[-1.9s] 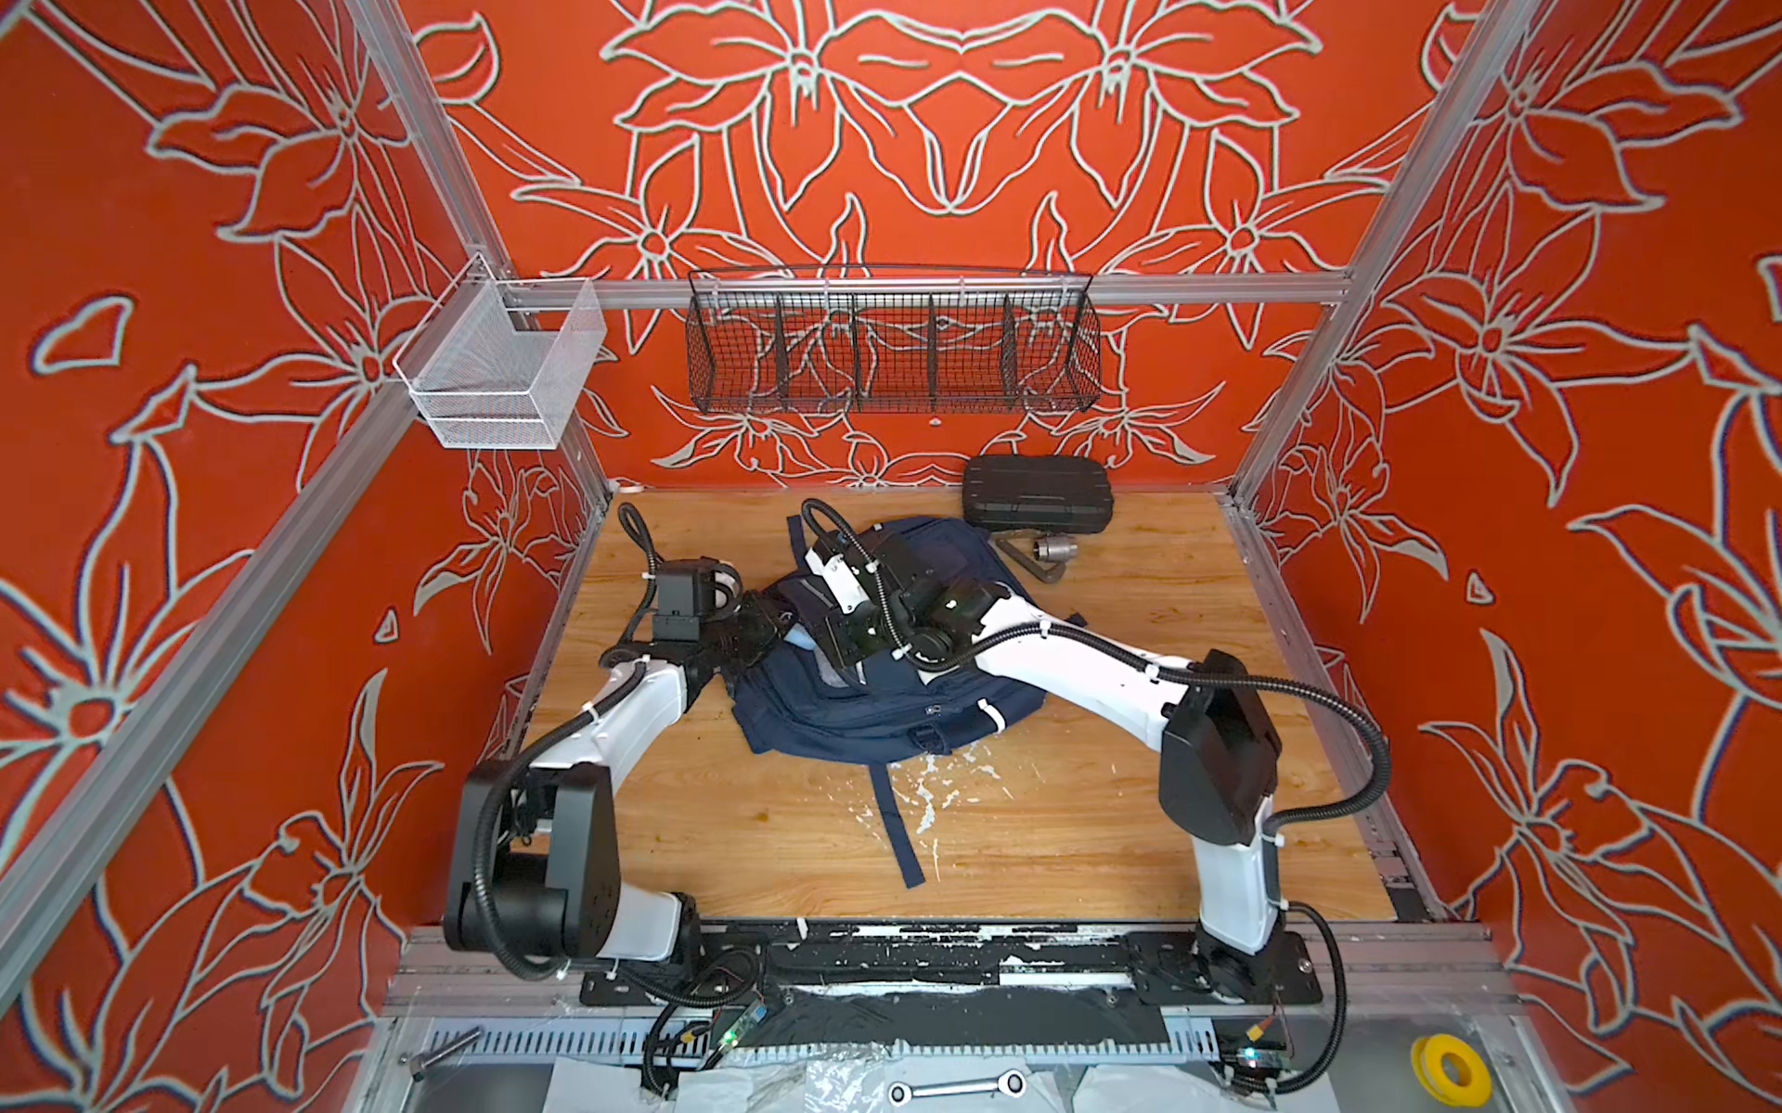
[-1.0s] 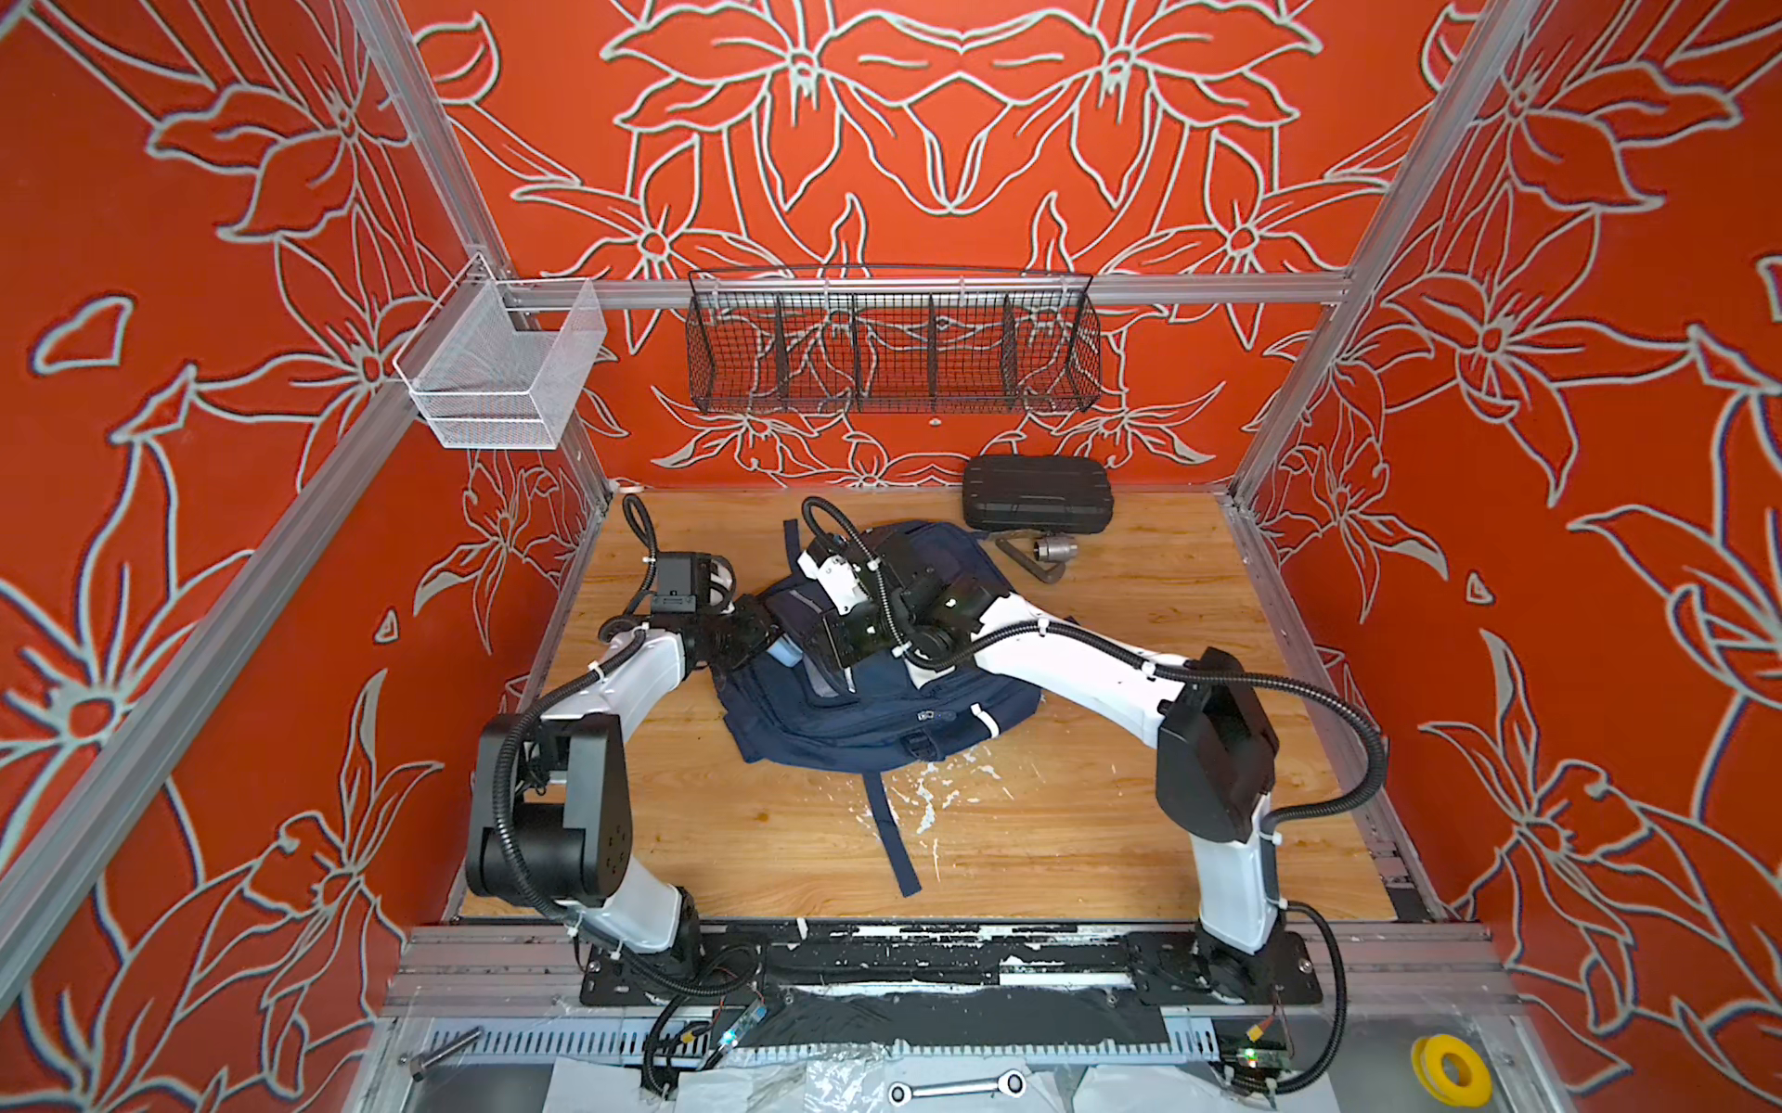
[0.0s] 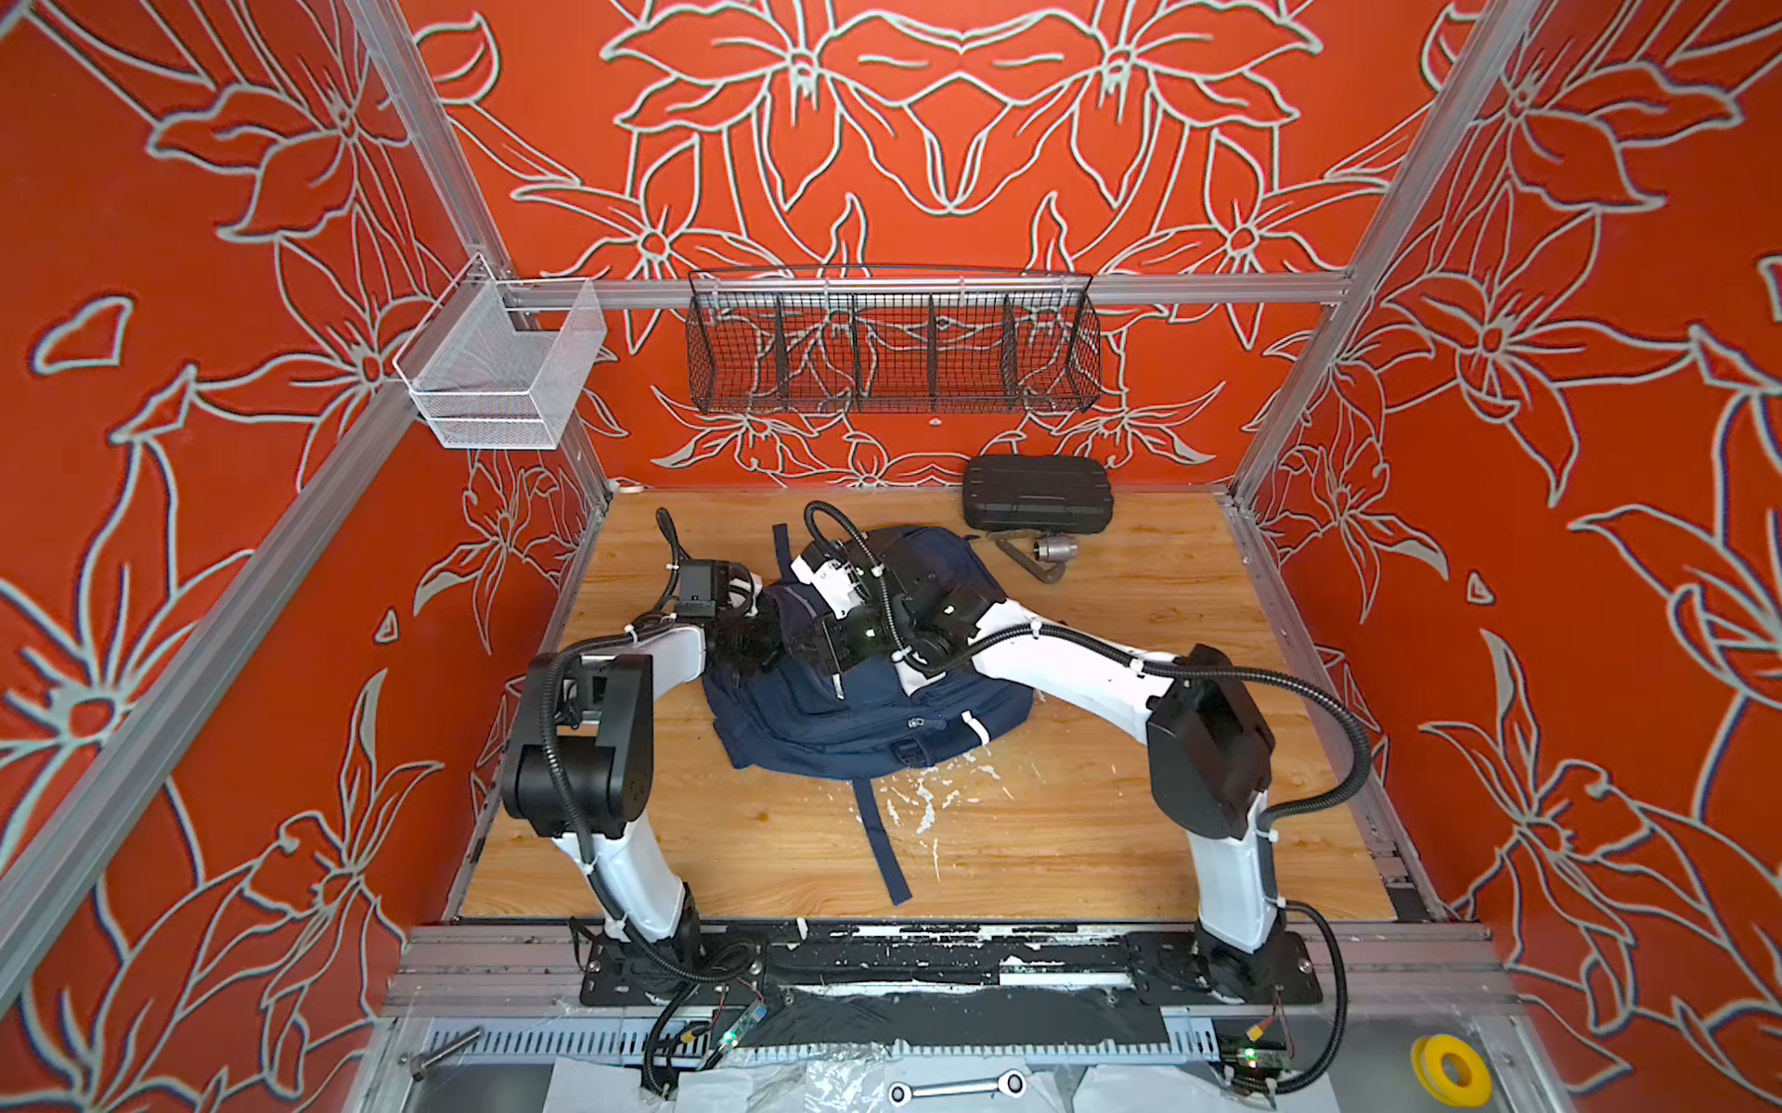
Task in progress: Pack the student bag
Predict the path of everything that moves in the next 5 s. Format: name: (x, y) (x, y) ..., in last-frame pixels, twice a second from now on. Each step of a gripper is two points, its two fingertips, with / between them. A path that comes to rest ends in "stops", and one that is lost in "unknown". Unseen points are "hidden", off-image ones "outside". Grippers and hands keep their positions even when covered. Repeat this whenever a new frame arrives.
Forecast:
navy blue backpack: (869, 657) (858, 665) (846, 670) (854, 668) (890, 668) (927, 668) stops
left gripper: (780, 654)/(766, 668) (774, 657)/(760, 673) (778, 660)/(766, 682) (772, 650)/(764, 672) (777, 642)/(755, 667) (782, 634)/(746, 662) (811, 620)/(790, 651) (826, 626)/(808, 649) stops
right gripper: (821, 662)/(838, 673) (827, 665)/(844, 676) (822, 642)/(834, 658) (833, 646)/(848, 663) (879, 692)/(896, 707) (925, 737)/(944, 751) (907, 708)/(929, 722) (899, 704)/(921, 720) (897, 679)/(919, 696) (885, 612)/(905, 623) (888, 620)/(908, 632)

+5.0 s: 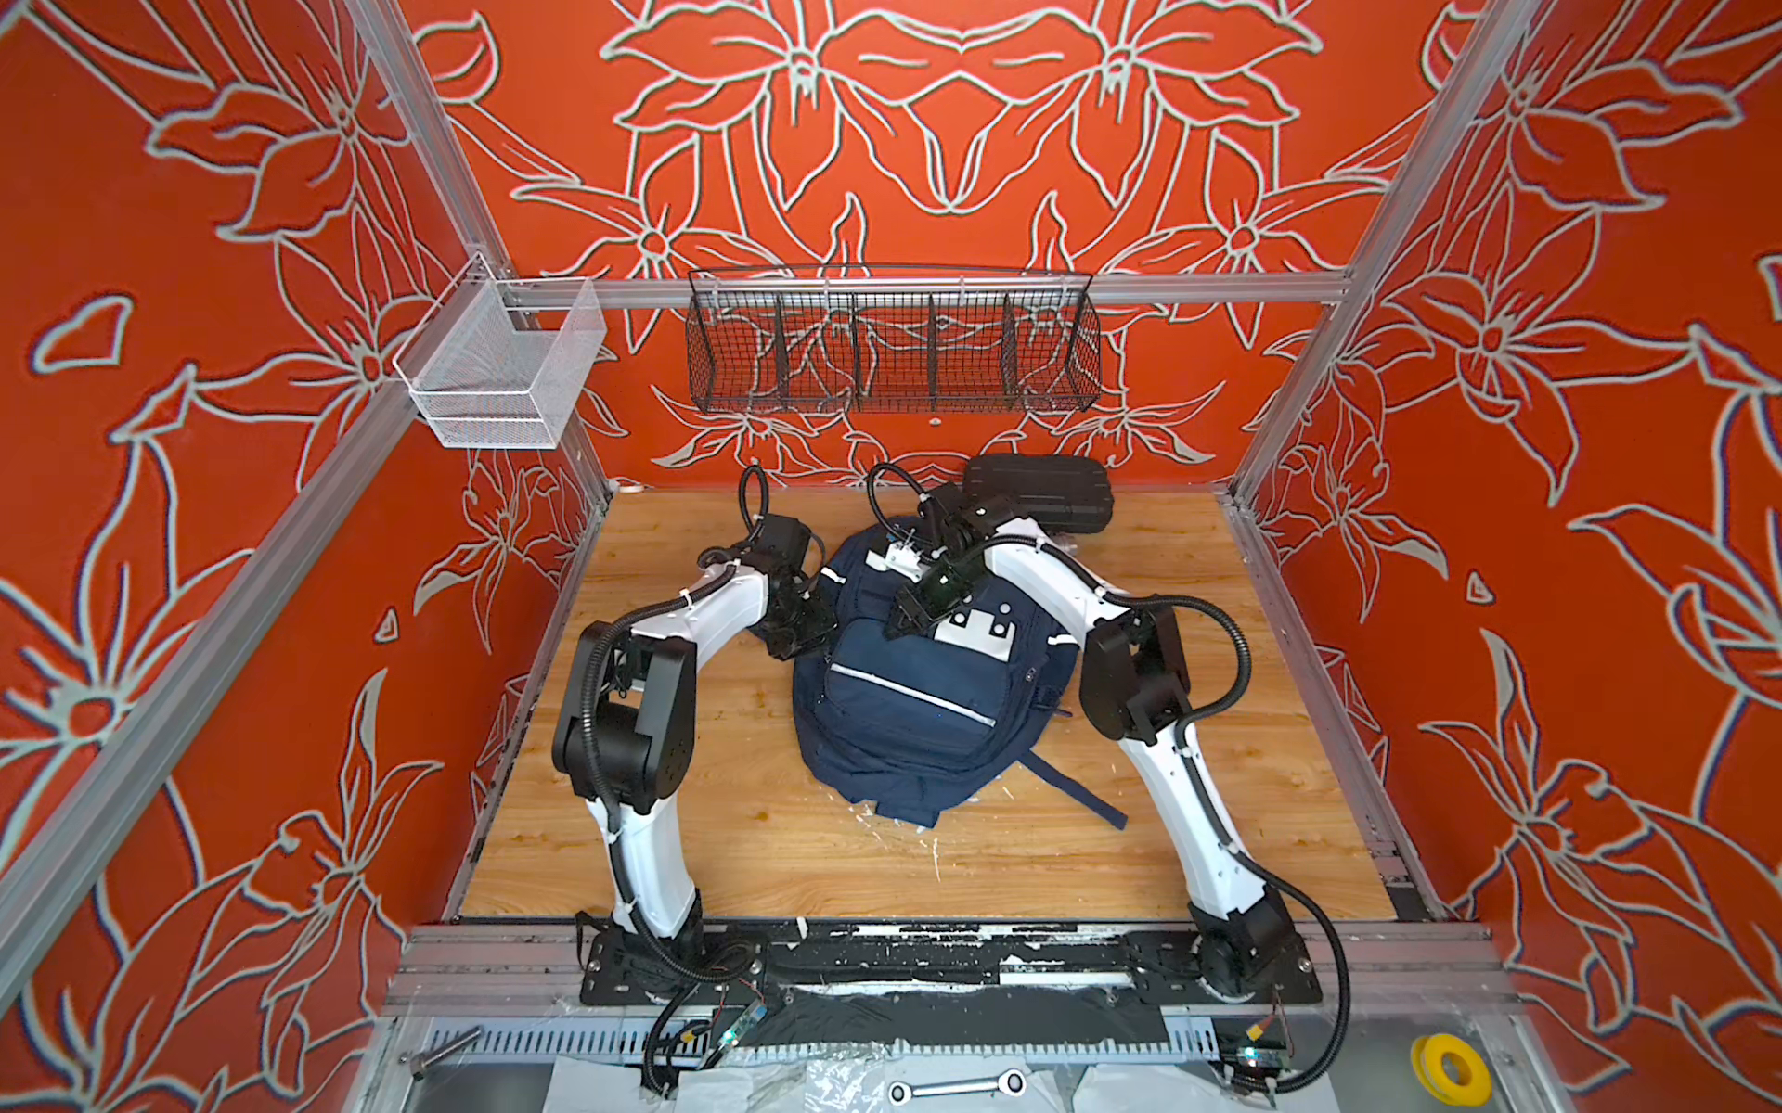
navy blue backpack: (933, 662) (940, 662) (962, 664) (982, 675) (988, 697) (988, 716) stops
left gripper: (835, 623)/(819, 646) (840, 612)/(823, 632) (846, 610)/(830, 632) (858, 615)/(843, 636) (870, 588)/(851, 601) (863, 609)/(846, 627) (860, 618)/(844, 637) (860, 624)/(844, 643) (860, 636)/(846, 653) stops
right gripper: (888, 620)/(908, 632) (907, 614)/(926, 625) (944, 618)/(963, 632) (971, 631)/(987, 648) (975, 630)/(989, 649) (949, 595)/(963, 613) (938, 622)/(957, 635) (954, 630)/(972, 644) (975, 623)/(990, 641) (976, 610)/(990, 628) (960, 593)/(976, 611)

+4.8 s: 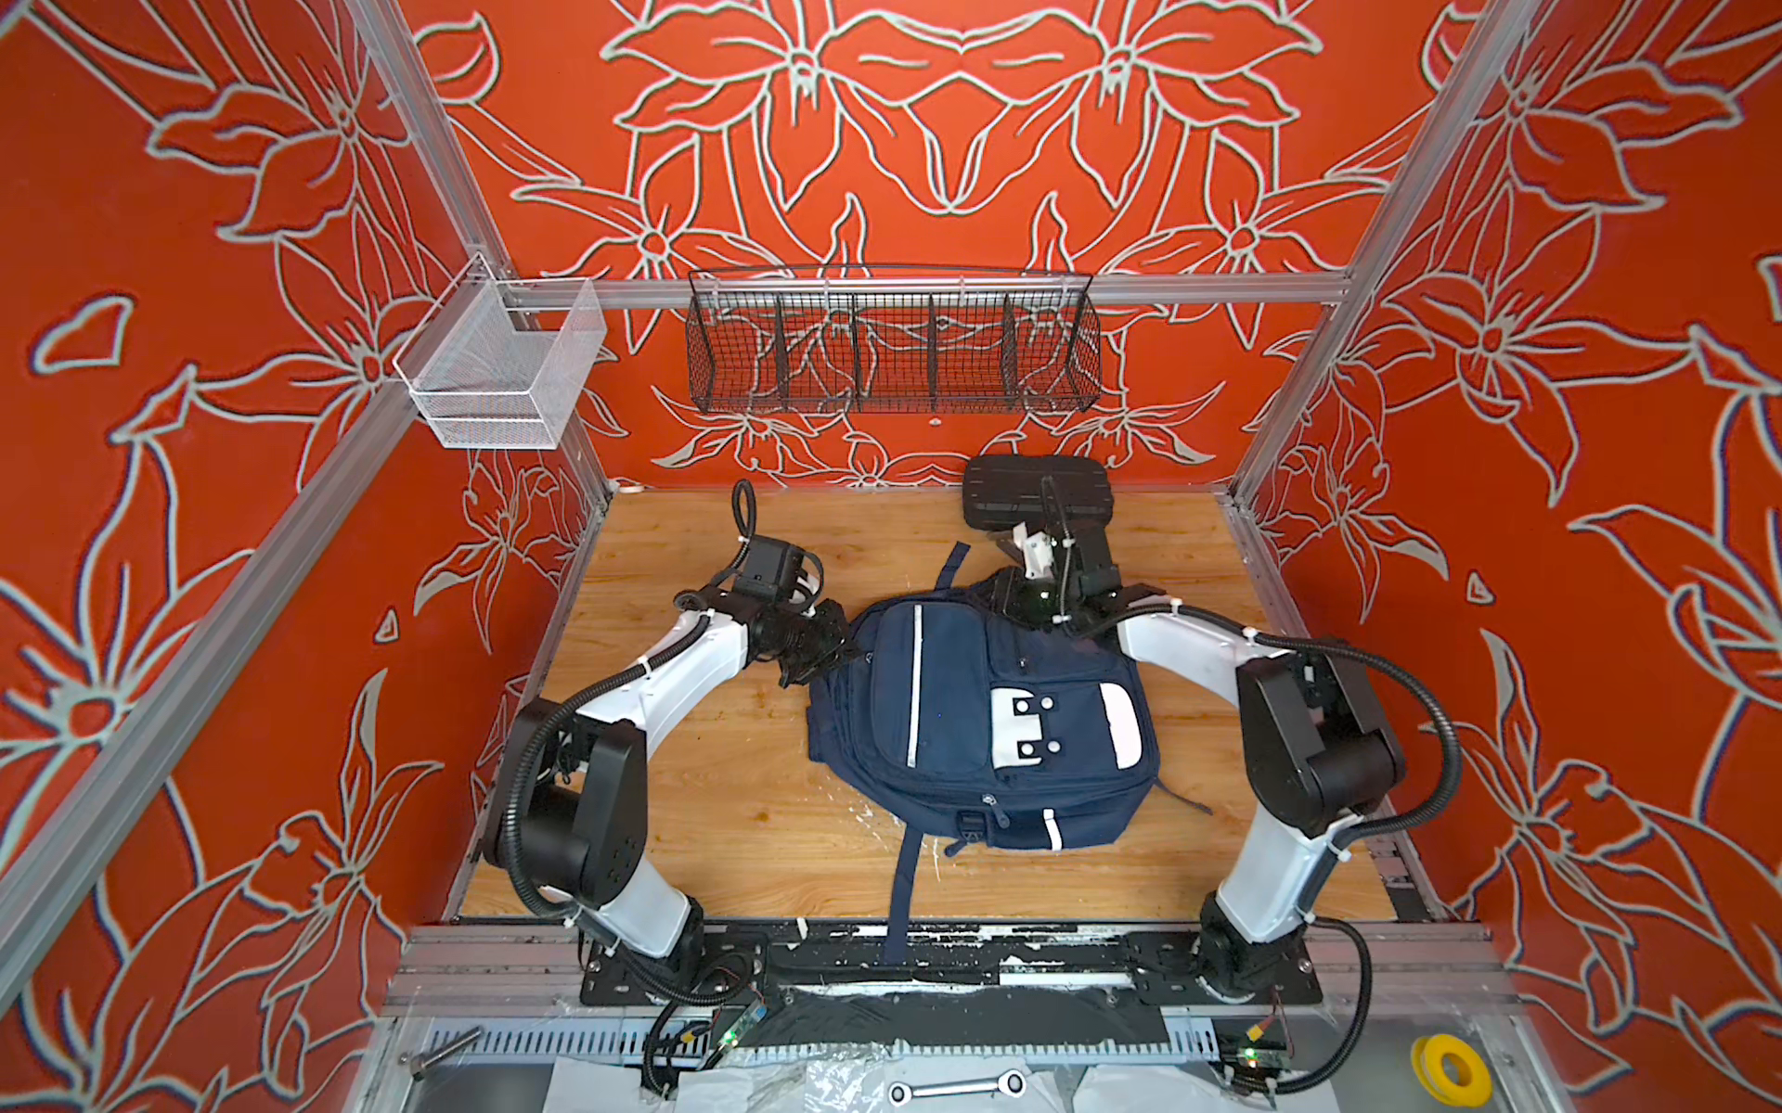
left gripper: (852, 643)/(838, 662) (856, 643)/(840, 662) (858, 639)/(841, 657) (856, 609)/(839, 624) (855, 587)/(838, 604) (850, 638)/(835, 656) (848, 667)/(834, 686) (849, 667)/(835, 687) stops
right gripper: (975, 590)/(988, 609) (939, 598)/(957, 613) (926, 599)/(946, 613) (936, 585)/(953, 597) (972, 568)/(988, 582) (994, 587)/(1011, 602) (1008, 566)/(1024, 584) (997, 544)/(1012, 562) (985, 587)/(1002, 601) (998, 595)/(1015, 609) (1007, 601)/(1024, 615)

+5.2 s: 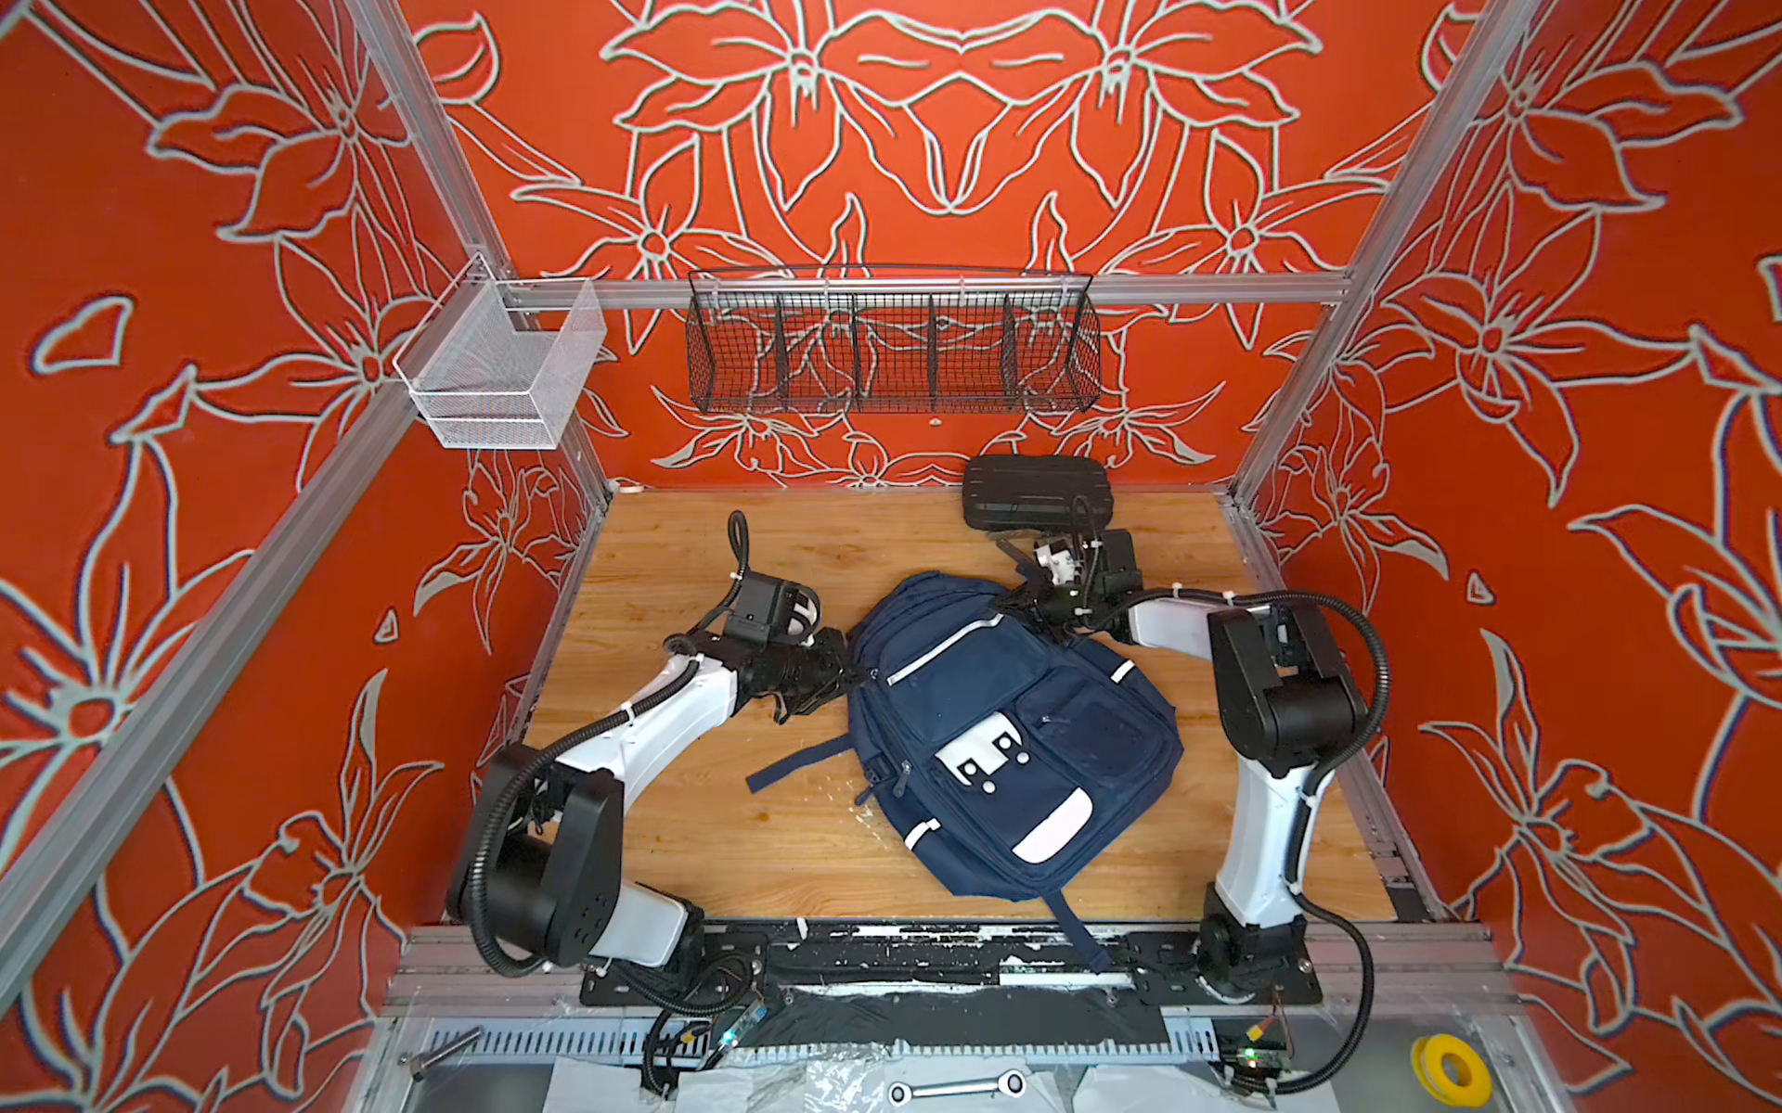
navy blue backpack: (1011, 729) (1016, 732) (991, 696) (980, 713) (972, 736) (986, 739) (988, 723) (986, 698) (986, 696) (977, 690) (961, 684)
left gripper: (863, 668)/(846, 687) (872, 696)/(855, 712) (852, 704)/(833, 732) (847, 596)/(834, 616) (836, 614)/(819, 630) (838, 645)/(819, 659) (841, 651)/(821, 671) (846, 651)/(827, 671) (846, 651)/(827, 671) (833, 643)/(816, 662) (813, 626)/(796, 657)
right gripper: (1005, 601)/(1022, 615) (997, 595)/(1013, 612) (991, 562)/(1008, 579) (962, 570)/(980, 583) (936, 577)/(956, 587) (936, 565)/(957, 573) (916, 690)/(941, 707) (916, 751)/(938, 771) (902, 751)/(925, 771) (930, 762)/(952, 782) (938, 729)/(961, 746)

